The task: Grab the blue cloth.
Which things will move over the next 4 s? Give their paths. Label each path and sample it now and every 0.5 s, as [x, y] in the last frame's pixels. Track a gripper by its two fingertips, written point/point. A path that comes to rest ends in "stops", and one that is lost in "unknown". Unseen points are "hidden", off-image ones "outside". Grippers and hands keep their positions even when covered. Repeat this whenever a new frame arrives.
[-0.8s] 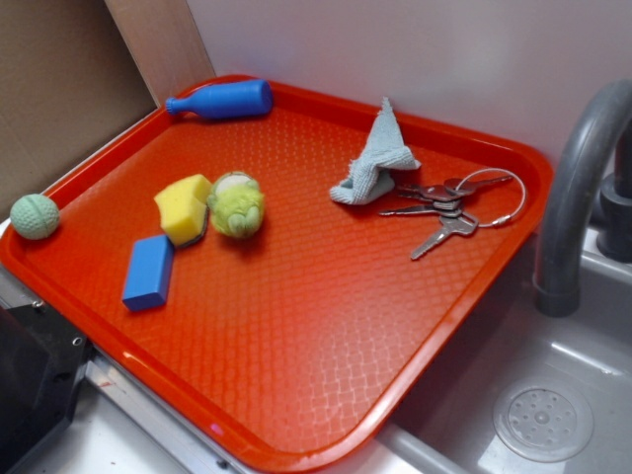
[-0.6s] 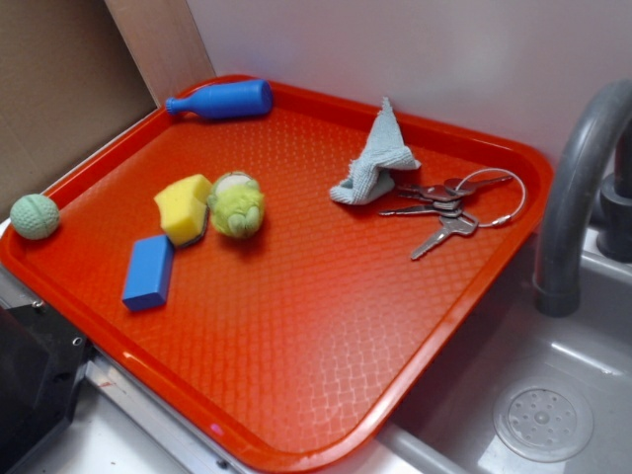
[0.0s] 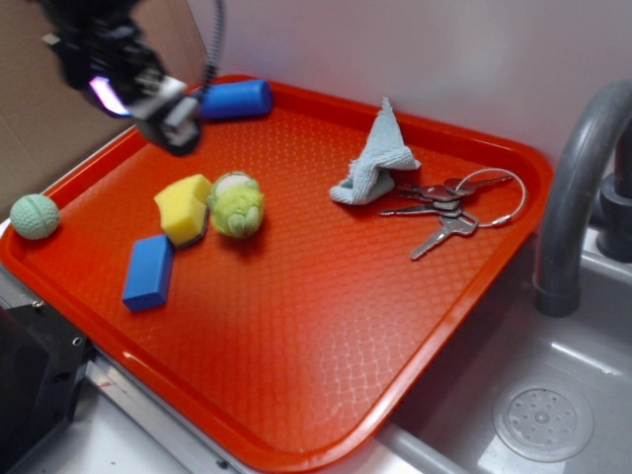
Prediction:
light blue cloth: [375, 164] [375, 164] [375, 164] [373, 164] [360, 163] [347, 162] [334, 161] [269, 135] [204, 109]
keys on wire ring: [455, 205] [455, 205] [455, 205] [457, 204] [467, 198] [477, 192] [487, 186] stops
robot's right gripper: [121, 94]/[172, 118] [221, 133]/[284, 130] [222, 134]/[285, 129] [278, 141]/[341, 141] [345, 173]/[405, 190] [381, 165]/[444, 184] [333, 157]/[365, 163] [211, 106]/[231, 108] [181, 114]/[196, 123]

